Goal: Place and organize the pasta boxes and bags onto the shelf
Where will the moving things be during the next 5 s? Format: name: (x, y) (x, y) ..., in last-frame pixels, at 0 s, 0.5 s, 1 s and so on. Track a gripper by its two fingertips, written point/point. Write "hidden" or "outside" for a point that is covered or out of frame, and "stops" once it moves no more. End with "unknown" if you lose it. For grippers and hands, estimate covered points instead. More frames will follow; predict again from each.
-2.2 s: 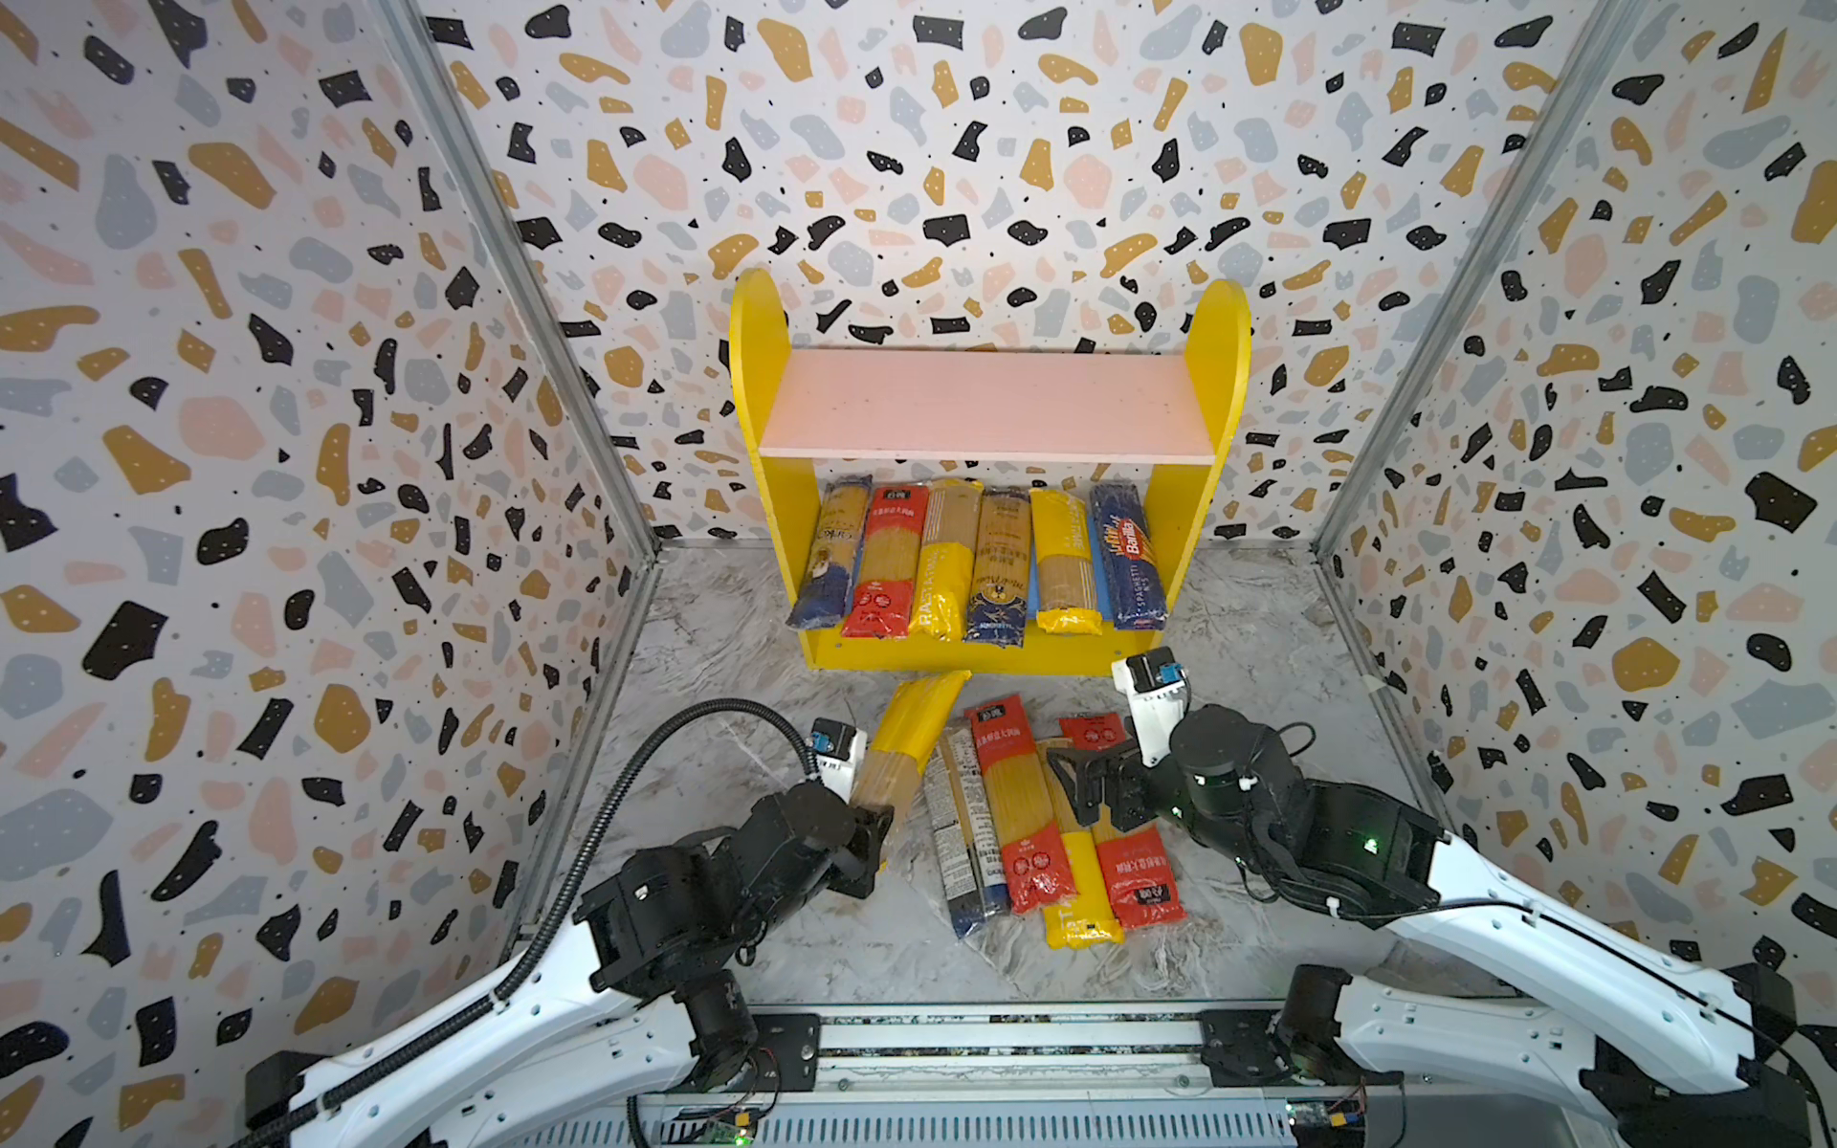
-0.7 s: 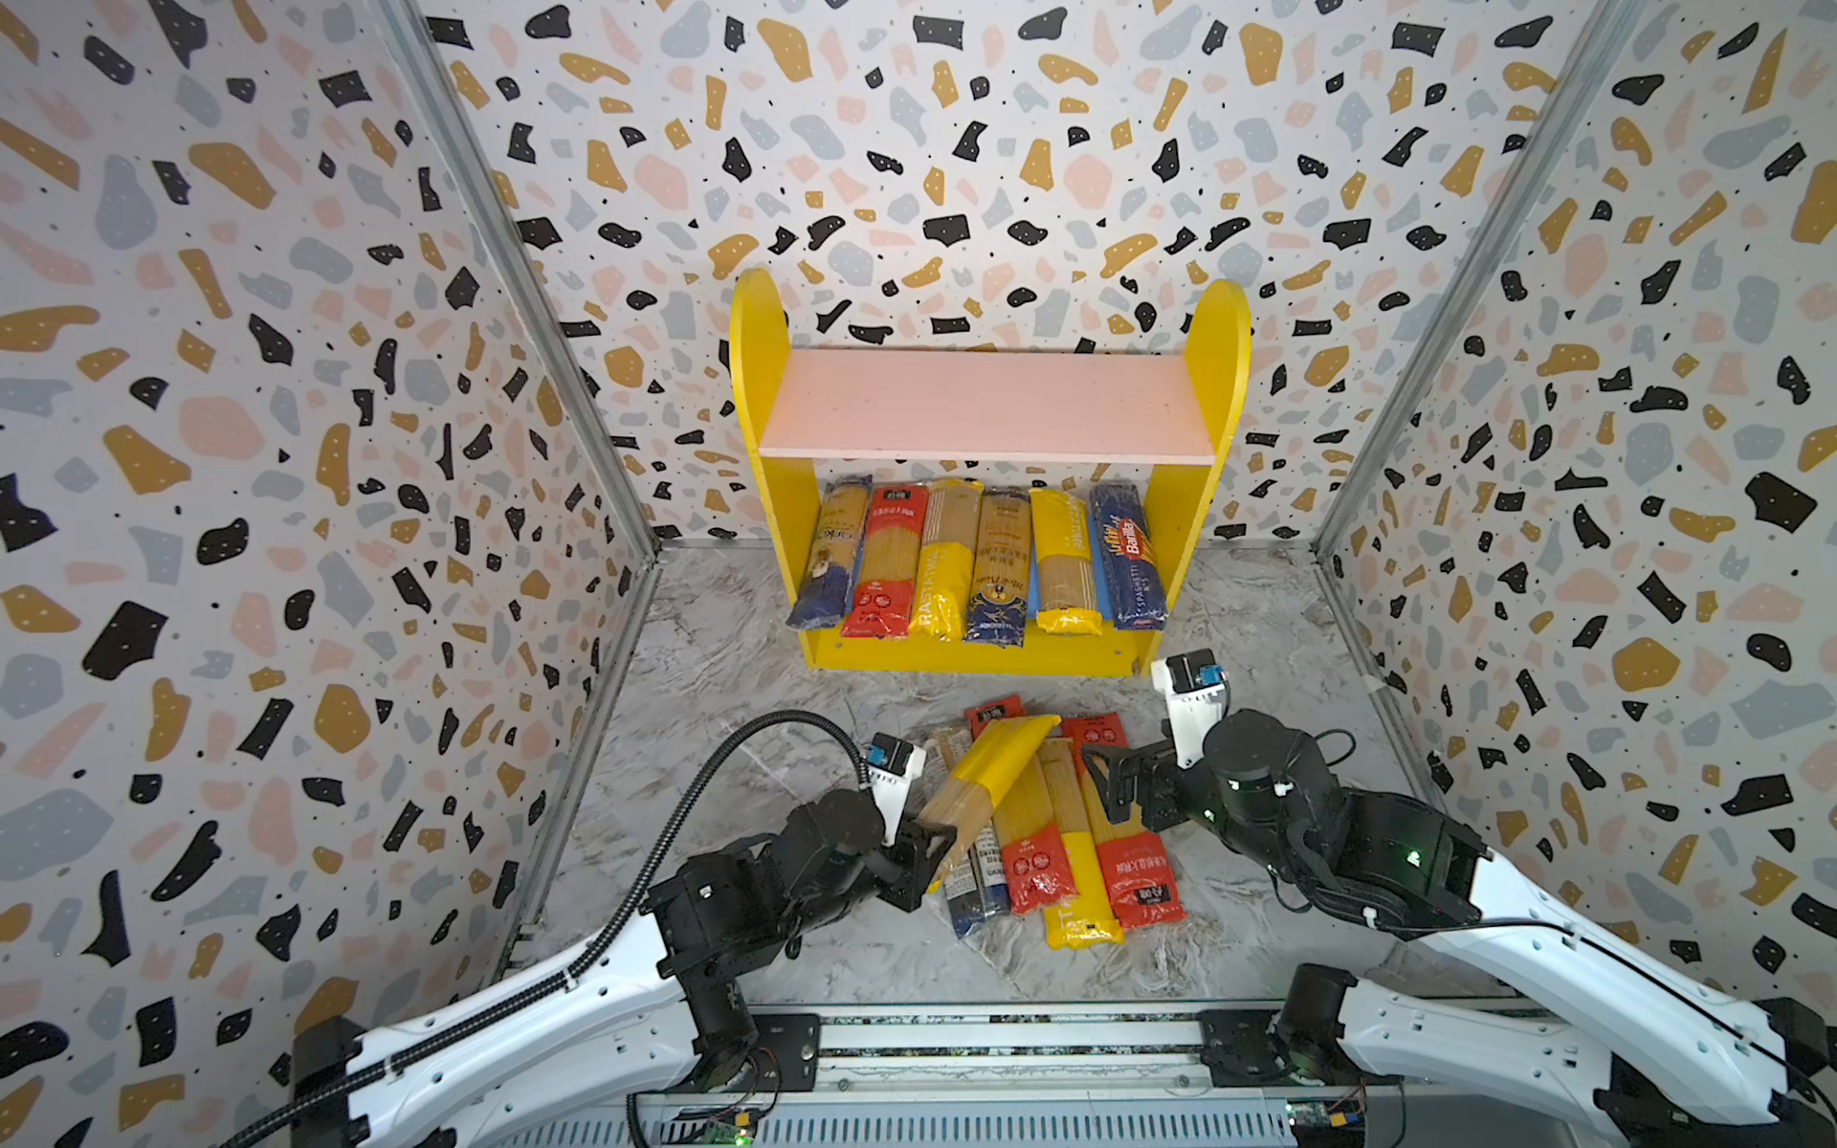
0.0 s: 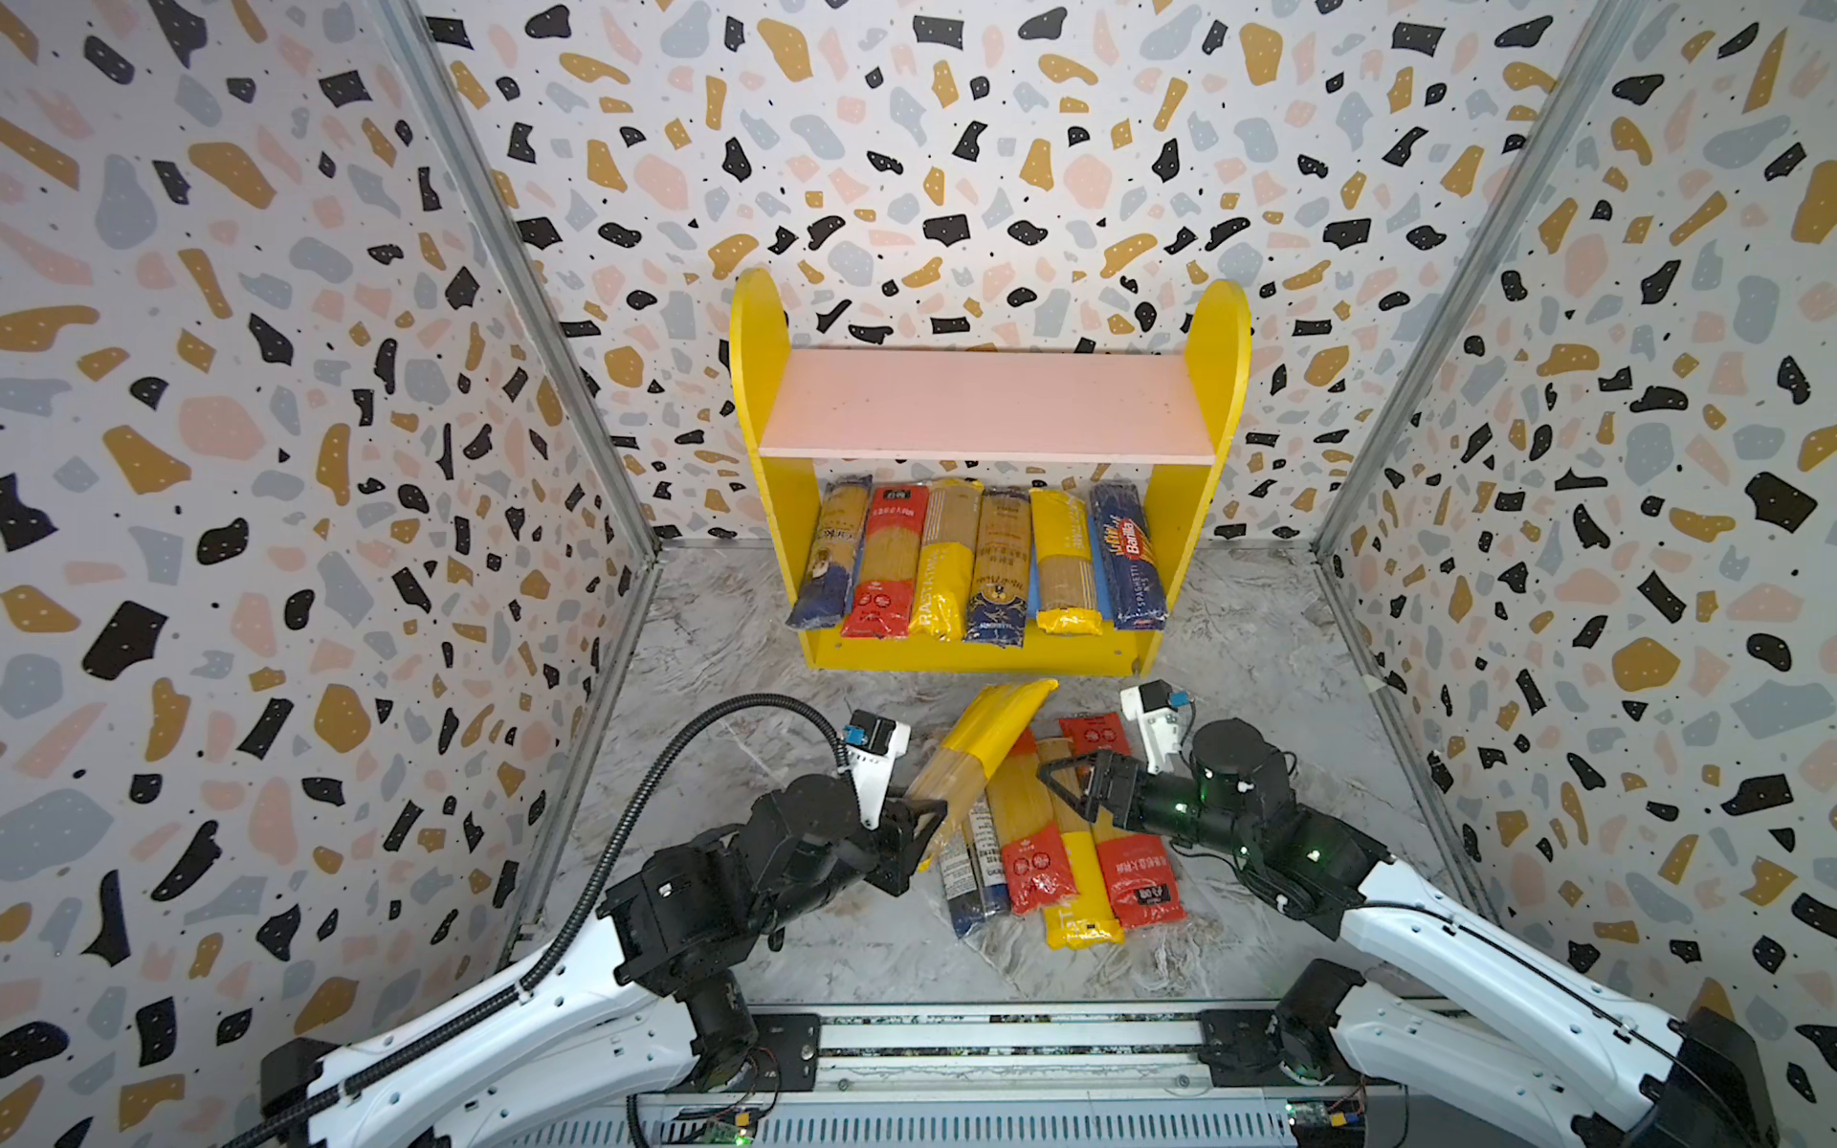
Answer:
yellow and clear spaghetti bag: (959, 766) (959, 755) (956, 735) (947, 692) (931, 606) (937, 484) (942, 443) (933, 432) (923, 421) (885, 415) (840, 410)
robot's left gripper: (921, 797)/(945, 807) (922, 788)/(946, 798) (916, 761)/(940, 773) (914, 732)/(939, 745) (888, 674)/(917, 686) (904, 543)/(938, 550) (929, 515)/(958, 521) (951, 470)/(978, 474) (924, 466)/(949, 468) (885, 450)/(909, 451) (812, 433)/(836, 433)
robot's right gripper: (1043, 772)/(1076, 782) (998, 752)/(1022, 768) (981, 707)/(1002, 716) (930, 669)/(949, 677) (902, 591)/(916, 598) (885, 446)/(896, 452) (916, 430)/(926, 439) (939, 404)/(958, 410) (980, 390)/(1009, 394) (975, 436)/(1018, 429) (990, 539)/(1043, 512)

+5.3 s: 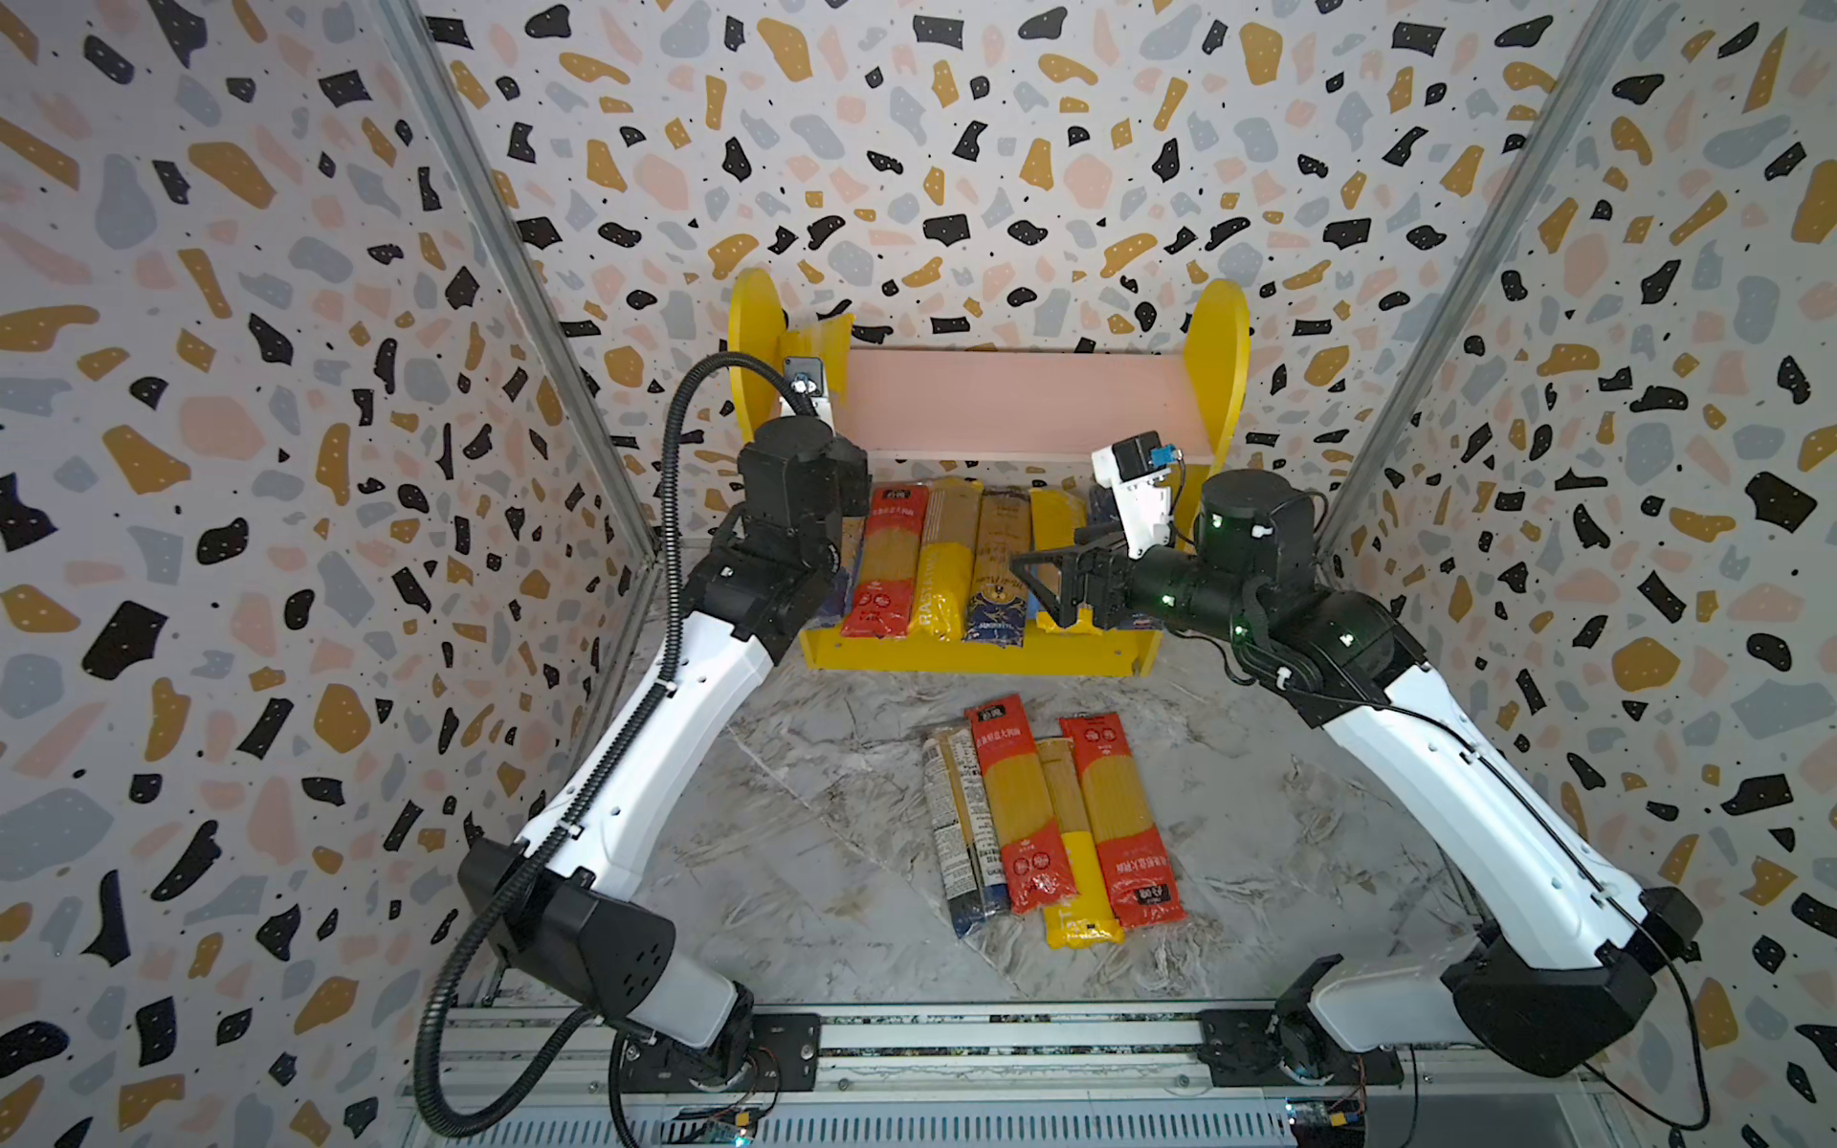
robot's left gripper: (803, 431)/(827, 432) (732, 413)/(823, 408) (701, 416)/(809, 405) (798, 652)/(886, 651) (889, 799)/(963, 805) (844, 807)/(920, 799) (813, 806)/(890, 795) (800, 800)/(879, 789) (797, 794)/(879, 783) (800, 790)/(883, 780) (773, 792)/(855, 778)
robot's right gripper: (1014, 567)/(1070, 540) (1023, 588)/(1081, 563) (1044, 596)/(1104, 571) (1073, 674)/(1133, 653) (1079, 770)/(1139, 756) (1029, 875)/(1092, 852) (992, 878)/(1054, 853) (1013, 853)/(1046, 842) (1031, 840)/(1042, 837) (994, 840)/(1035, 822) (976, 847)/(1030, 819)

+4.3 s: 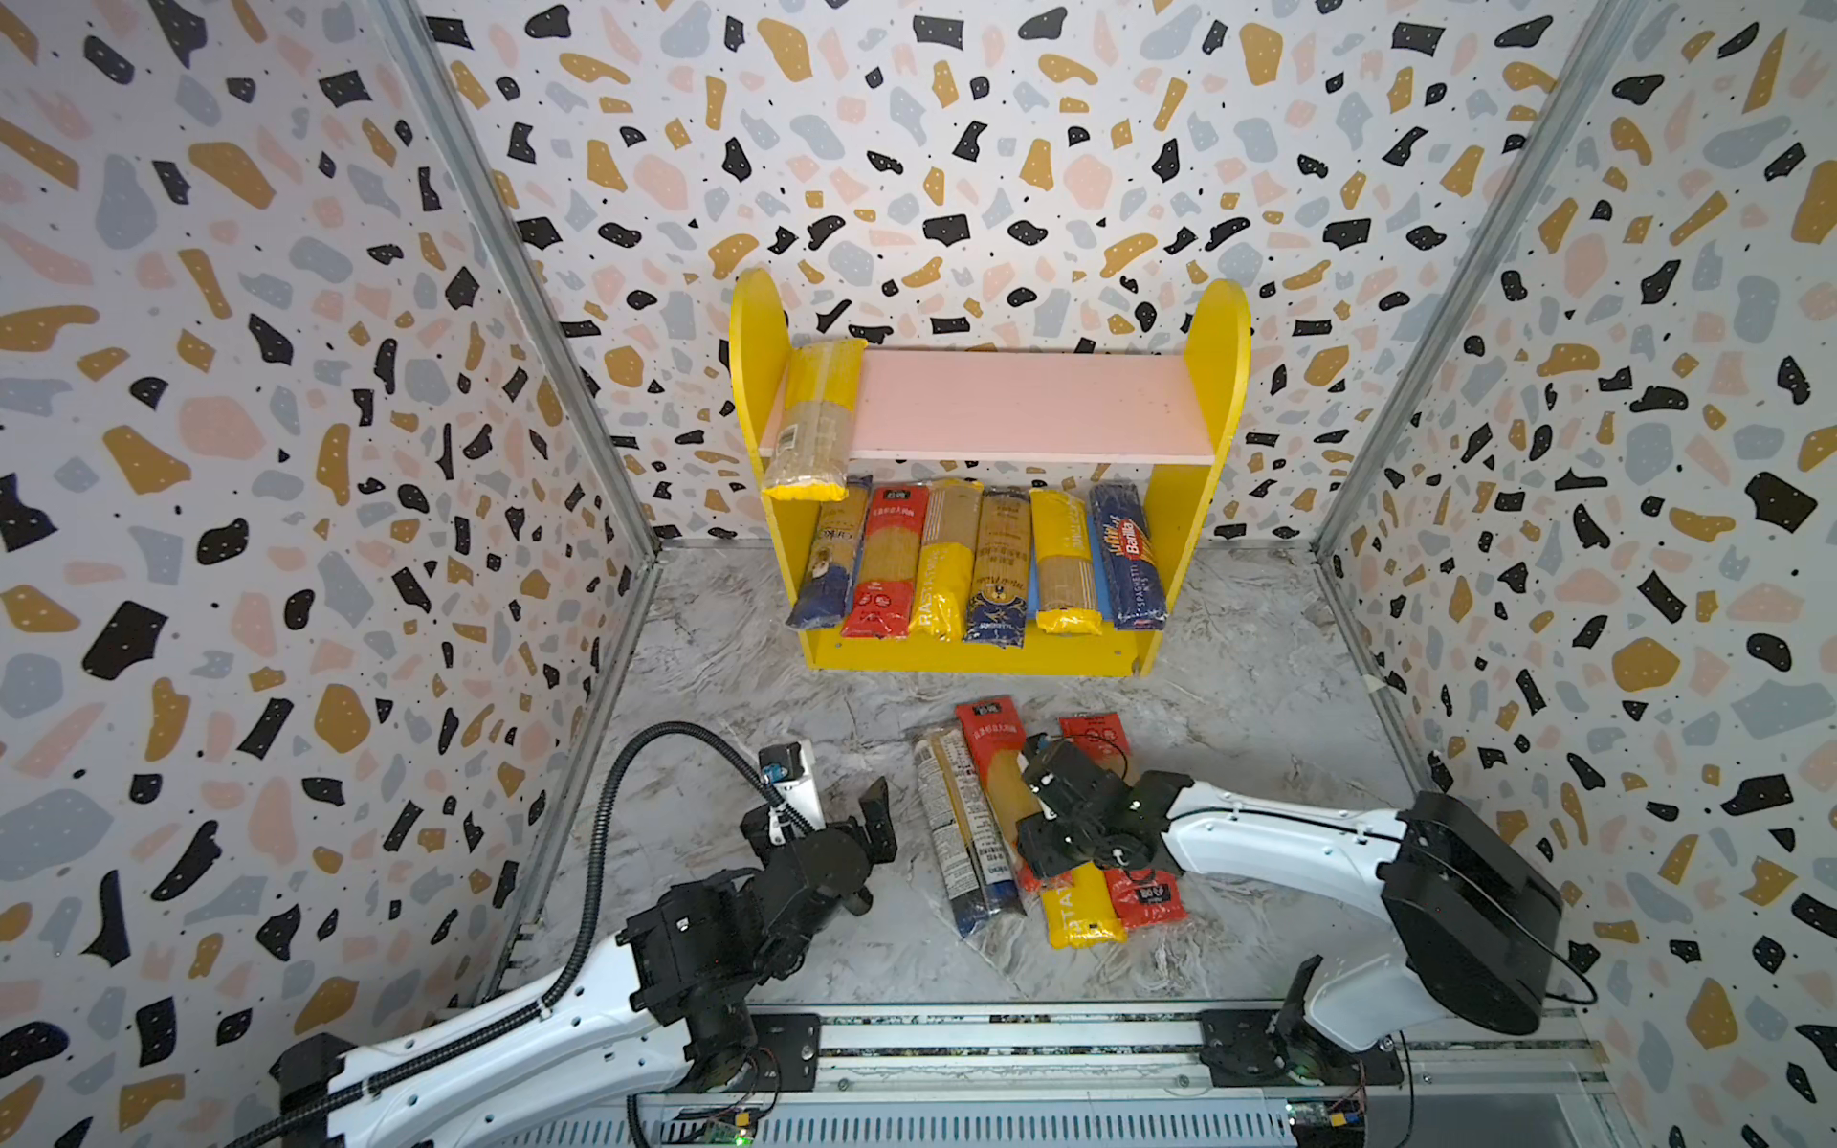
red spaghetti bag: (1010, 795) (1010, 792) (1007, 800) (1007, 812) (1032, 778) (1048, 690) (1042, 495) (1061, 340) (1157, 301) (1189, 304) (1178, 308)
robot's left gripper: (801, 794)/(884, 784) (783, 790)/(865, 778) (771, 792)/(852, 779) (767, 789)/(850, 775) (771, 770)/(859, 757) (781, 741)/(873, 732) (817, 711)/(911, 711) (817, 700)/(913, 701) stops
robot's right gripper: (1012, 844)/(1048, 831) (985, 845)/(1030, 821) (982, 840)/(1013, 826) (1000, 850)/(1016, 845) (1020, 834)/(1034, 828) (1059, 748)/(1074, 740) (1040, 570)/(1062, 560) (1074, 400)/(1099, 391) (1152, 366)/(1177, 360) stops

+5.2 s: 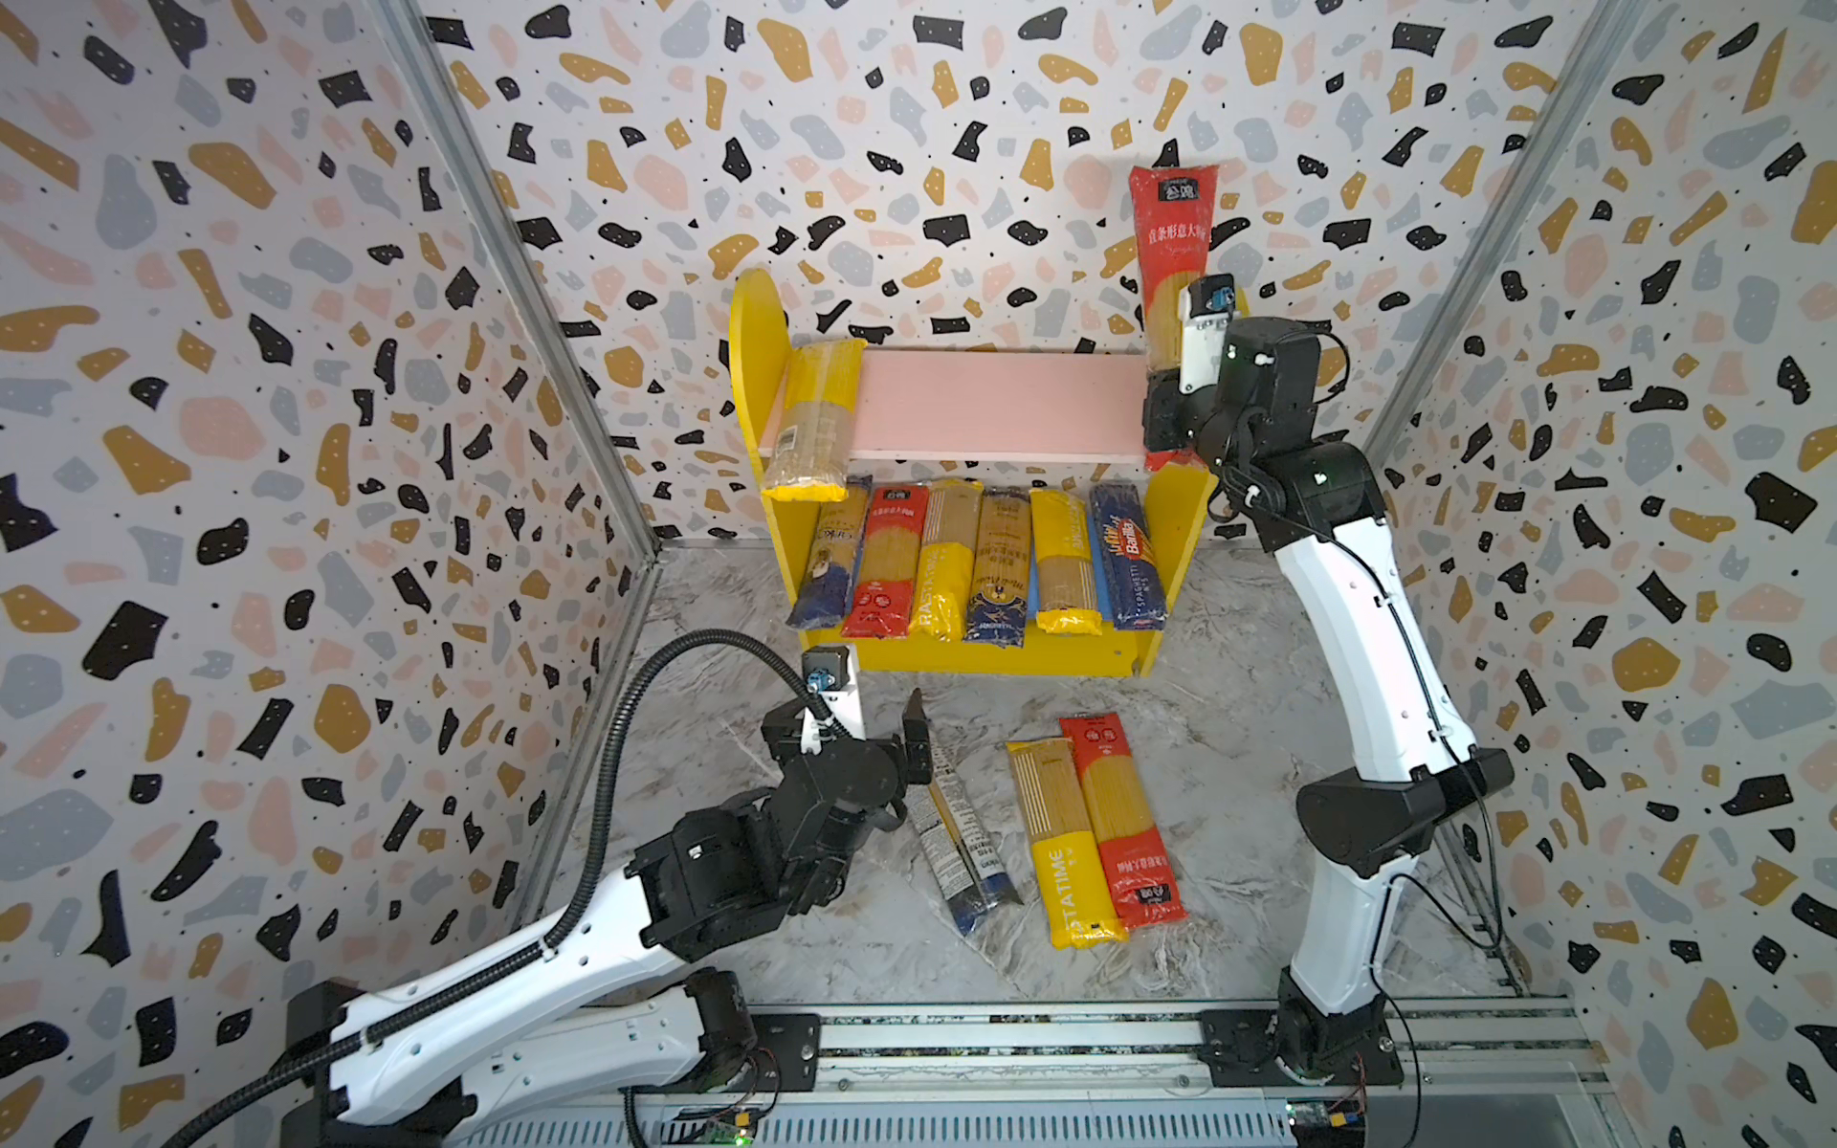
red spaghetti bag: (1171, 310) (1145, 387) (1137, 413) stops
blue and white spaghetti bag: (953, 829) (953, 829) (953, 829) (953, 829) (953, 829) (953, 829) (953, 829) (953, 829) (949, 827) (932, 828) (913, 812)
robot's left gripper: (822, 693)/(918, 695) (804, 693)/(901, 691) (795, 695)/(892, 690) (823, 763)/(910, 756) (853, 854)/(928, 841) (920, 868)/(997, 858) (924, 877)/(1000, 859) (935, 875)/(1005, 860) (951, 867)/(971, 858) (916, 875)/(938, 871) (890, 843)/(910, 844)
robot's right gripper: (1146, 372)/(1169, 369) (1108, 367)/(1172, 360) (1122, 366)/(1202, 359) (1155, 568)/(1237, 554) (1103, 741)/(1182, 720) (1140, 775)/(1214, 759) (1157, 784)/(1228, 768) (1151, 786)/(1222, 768) (1137, 785)/(1210, 765) (1081, 784)/(1152, 759) (1052, 757)/(1121, 732)

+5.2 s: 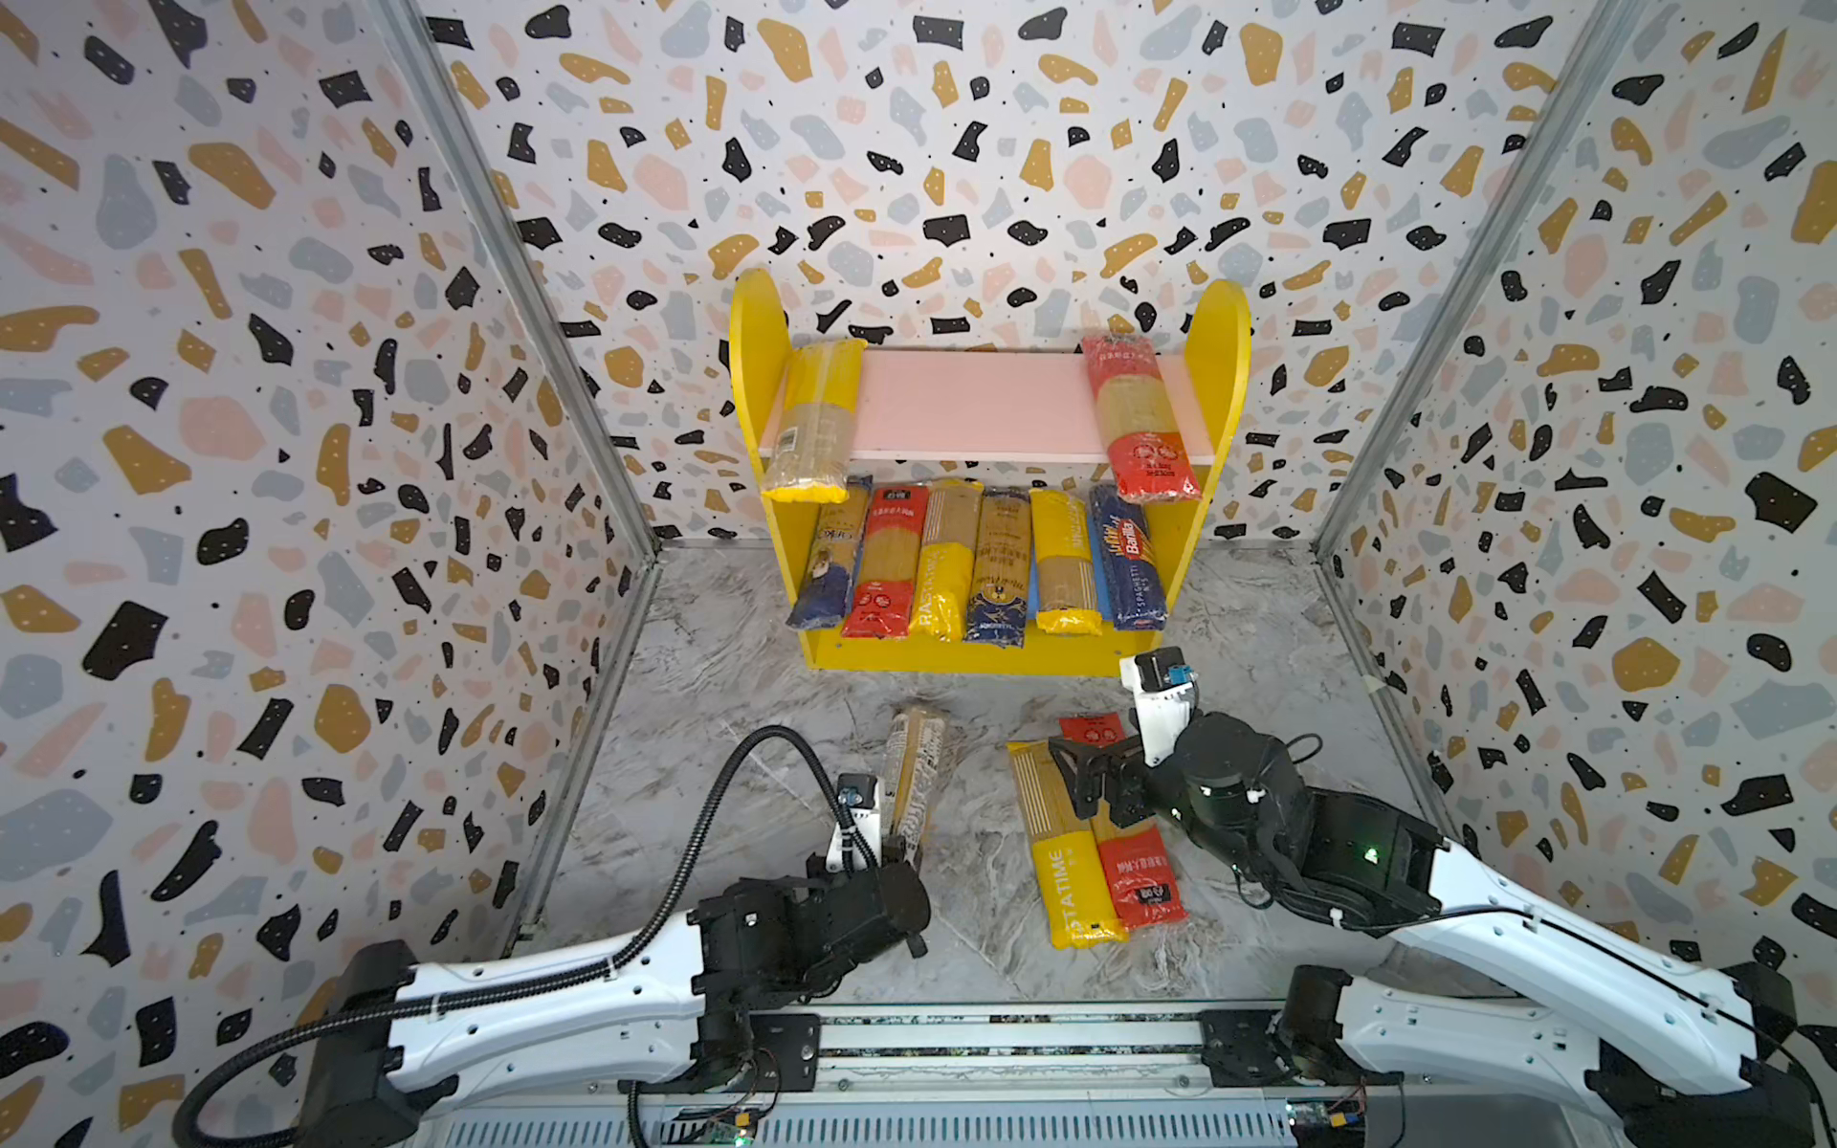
blue and white spaghetti bag: (907, 804) (918, 784) (930, 758) (951, 716) (958, 673) (956, 634) (946, 572) (930, 497) (914, 425) (906, 399) (905, 403)
robot's left gripper: (883, 840)/(902, 841) (891, 816)/(909, 820) (902, 786)/(919, 792) (919, 747)/(936, 754) (919, 700)/(936, 708) (918, 669)/(936, 677) (919, 627)/(937, 636) (903, 530)/(921, 535) (912, 434)/(929, 437) (901, 402)/(916, 404) (881, 369)/(925, 369)
robot's right gripper: (1052, 743)/(1123, 719) (1067, 719)/(1141, 697) (1081, 709)/(1156, 689) (1093, 681)/(1172, 661) (1089, 642)/(1172, 624) (1097, 621)/(1182, 602) (1102, 620)/(1187, 600) (1112, 614)/(1198, 595) (1143, 590)/(1233, 576) (1149, 576)/(1237, 564) (1153, 576)/(1238, 565)

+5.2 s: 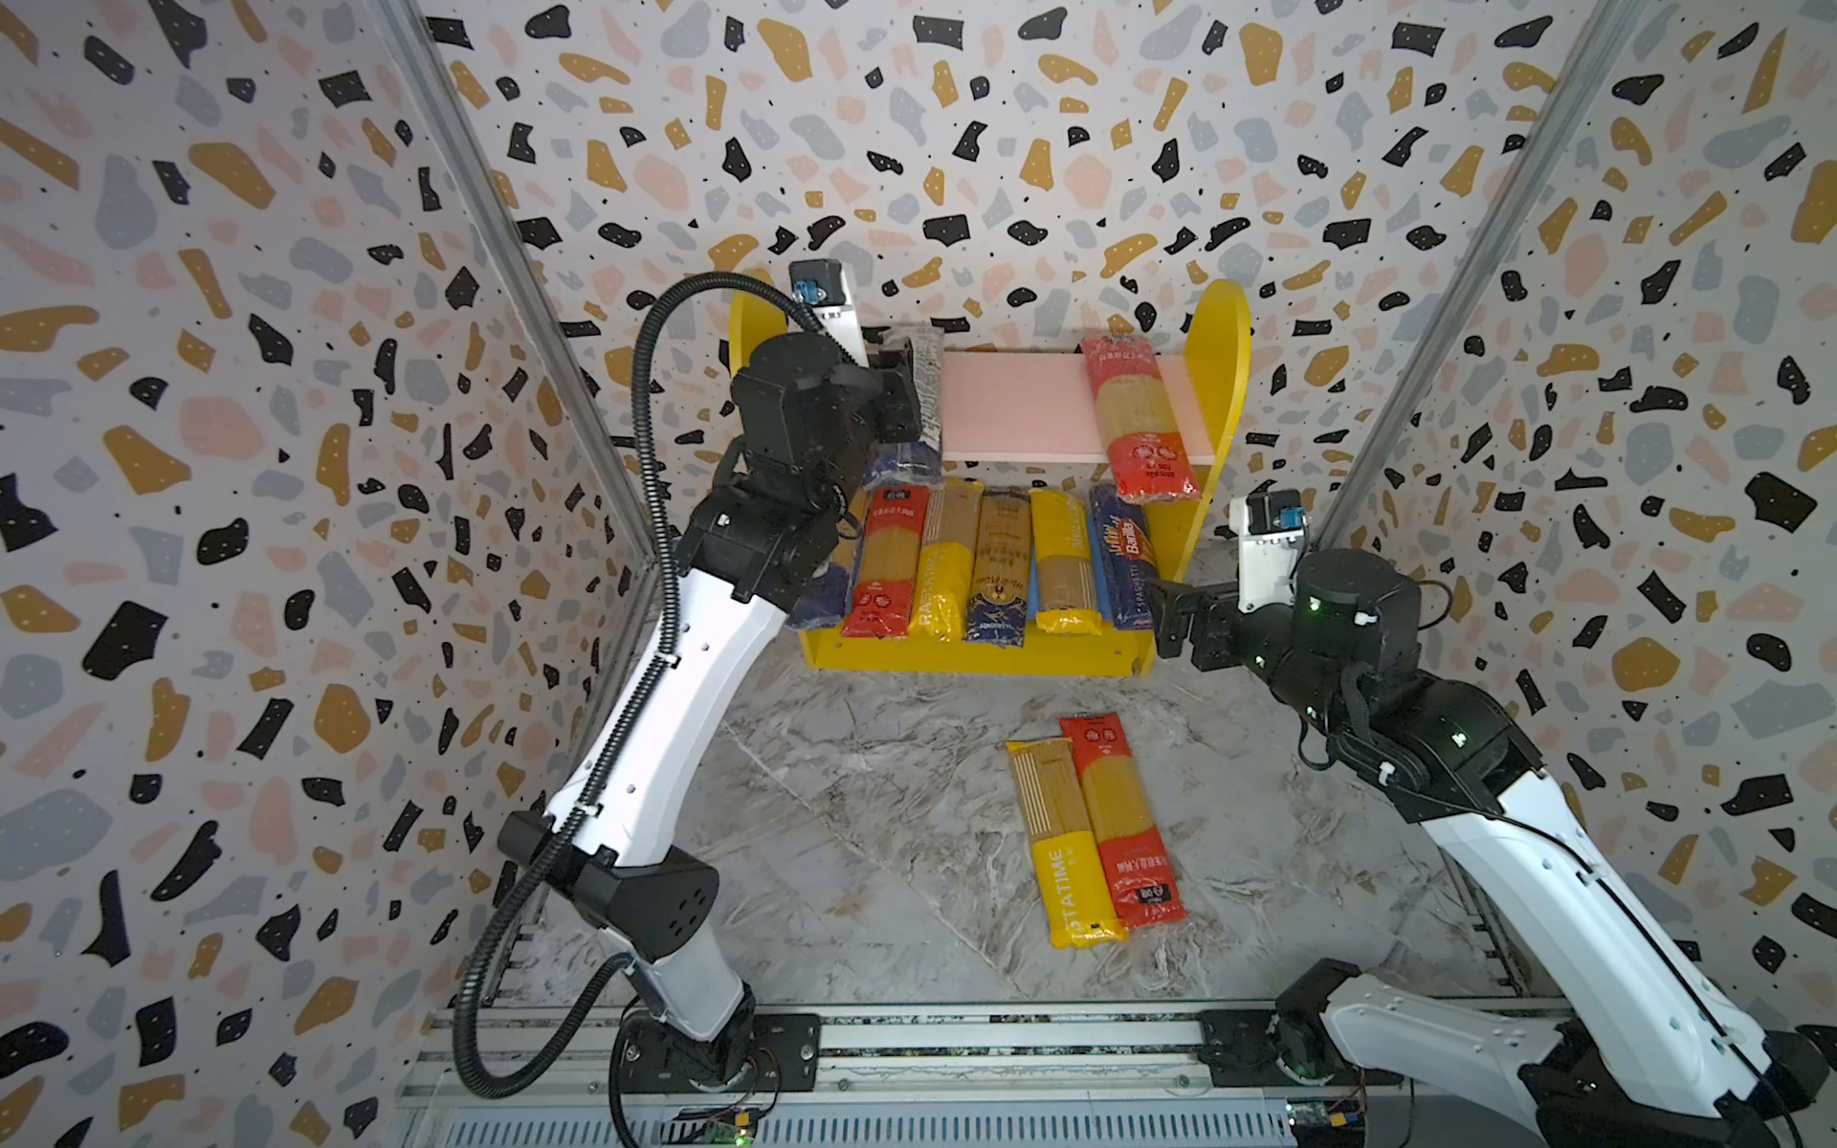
yellow spaghetti bag with white lettering: (1065, 841) (1065, 841) (1065, 841) (1065, 841) (1065, 841) (1049, 839) (1023, 828) (1022, 831) (1052, 828) (1069, 761) (1034, 601)
robot's left gripper: (872, 348)/(918, 346) (911, 541)/(979, 545) (891, 741)/(949, 746) (901, 813)/(965, 825) (887, 806)/(956, 816) (855, 800)/(925, 807) (837, 799)/(906, 804) (823, 797)/(896, 800) (816, 767)/(897, 768) (808, 732)/(897, 732) (806, 704)/(903, 706)
robot's right gripper: (1148, 584)/(1231, 573) (1154, 639)/(1233, 629) (1127, 773)/(1198, 773) (1086, 848)/(1155, 847) (1035, 886)/(1103, 876) (1009, 899)/(1078, 883) (995, 876)/(1028, 870) (1011, 884)/(1036, 879) (1045, 875)/(1067, 869) (1085, 821)/(1106, 810) (1059, 687)/(1086, 671)

